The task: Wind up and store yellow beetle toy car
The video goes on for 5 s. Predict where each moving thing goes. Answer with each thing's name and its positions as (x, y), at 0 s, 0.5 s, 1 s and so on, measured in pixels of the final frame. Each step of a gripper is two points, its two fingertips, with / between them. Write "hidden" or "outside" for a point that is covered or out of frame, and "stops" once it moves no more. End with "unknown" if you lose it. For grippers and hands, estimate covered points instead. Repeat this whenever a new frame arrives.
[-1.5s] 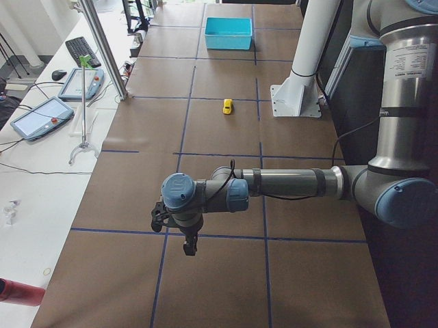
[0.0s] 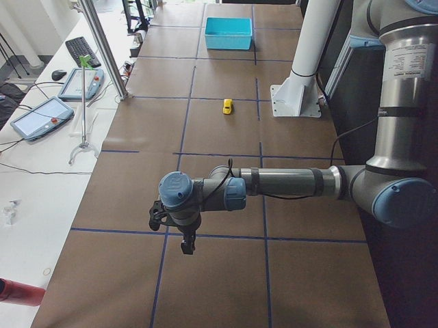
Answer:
robot's left gripper: (192, 248)/(196, 223) (190, 242)/(195, 216) (191, 215)/(197, 193) (186, 169)/(198, 153) (185, 136)/(200, 124) (194, 115)/(211, 108) (214, 99)/(231, 96) (223, 96)/(240, 95) (222, 94)/(237, 95) (222, 96)/(238, 96) (223, 99)/(238, 99)

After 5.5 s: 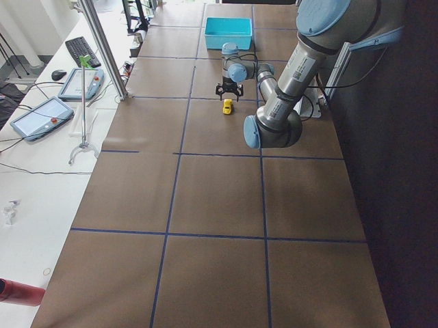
yellow beetle toy car: (228, 107) (228, 107) (228, 107) (226, 105) (224, 103) (220, 103) (217, 102) (215, 105) (214, 110) hidden hidden
robot's left gripper: (222, 100)/(237, 101) (221, 101)/(236, 102) (221, 102)/(235, 103) (222, 103)/(234, 104) (221, 101)/(229, 101) (216, 96)/(225, 97) (213, 97)/(222, 99) (212, 100)/(220, 101) (211, 105)/(219, 106) (210, 113)/(219, 114) (208, 121)/(217, 121)

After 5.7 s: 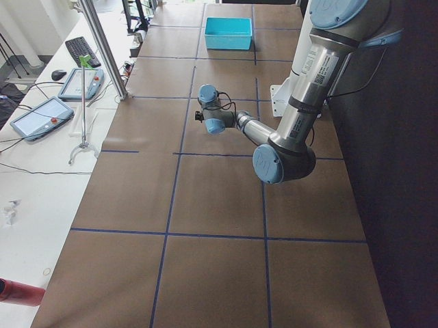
robot's left gripper: (202, 122)/(218, 122) (195, 120)/(212, 119) (193, 113)/(210, 109) (188, 130)/(205, 122) (175, 160)/(192, 148) (171, 192)/(186, 176) (178, 224)/(189, 203) (181, 235)/(191, 212) (193, 239)/(196, 214) (199, 241)/(201, 215) (200, 242)/(203, 217)
robot's right gripper: outside outside outside outside outside outside outside (216, 6)/(212, 0) (218, 26)/(209, 21) (223, 41)/(212, 37) (225, 47)/(213, 44)

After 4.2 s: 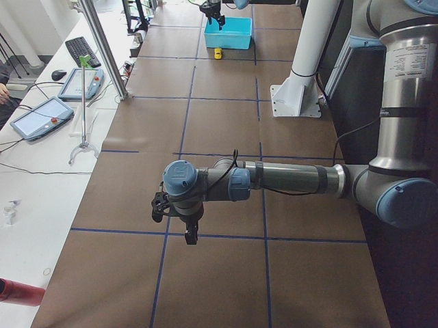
yellow beetle toy car: (218, 53) (218, 53) (218, 53) (218, 53) (218, 53) (217, 53) (217, 53) (216, 48) (216, 40) (223, 30) (228, 25)
robot's left gripper: (196, 239)/(197, 214) (200, 242)/(202, 216) (200, 242)/(204, 217) (201, 245)/(205, 219) stops
robot's right gripper: (220, 33)/(210, 28) (225, 44)/(213, 41) (225, 47)/(213, 45) (224, 50)/(212, 47) (222, 53)/(210, 50) (221, 54)/(211, 52) (219, 54)/(213, 53) (219, 49)/(212, 48) (219, 37)/(213, 36) (225, 26)/(219, 25) (230, 27)/(224, 26)

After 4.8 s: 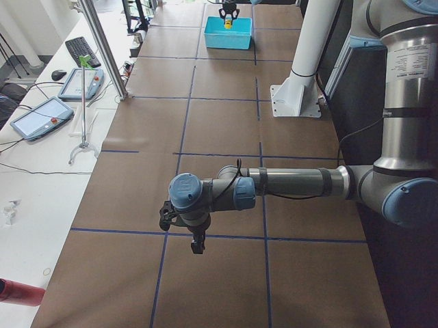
yellow beetle toy car: (228, 24) (228, 28) (228, 32) (228, 34) stops
robot's right gripper: (230, 25)/(224, 25) (230, 30)/(224, 30) (231, 35)/(225, 35) (230, 37)/(225, 37) (232, 37)/(223, 37) (233, 30)/(220, 30) (231, 13)/(219, 11) outside outside stops

